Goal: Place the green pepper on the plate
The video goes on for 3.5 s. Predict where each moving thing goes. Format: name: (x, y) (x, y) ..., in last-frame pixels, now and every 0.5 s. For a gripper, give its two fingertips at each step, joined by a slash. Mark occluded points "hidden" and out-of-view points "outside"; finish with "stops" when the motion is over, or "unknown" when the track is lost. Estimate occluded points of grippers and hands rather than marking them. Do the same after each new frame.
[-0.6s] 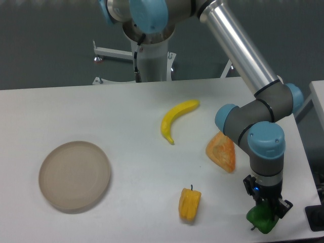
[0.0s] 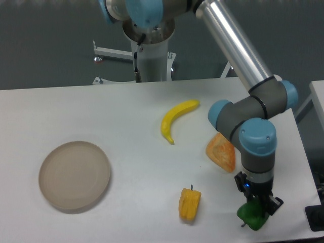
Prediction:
green pepper: (253, 215) (207, 188) (159, 166) (110, 166) (82, 169) (76, 171) stops
robot gripper: (248, 202)/(265, 213) (202, 176)/(220, 184) (154, 155)/(172, 162) (103, 154)/(121, 161) (75, 159)/(93, 165) (69, 160)/(87, 167) (68, 160)/(87, 167) (81, 158)/(108, 168)

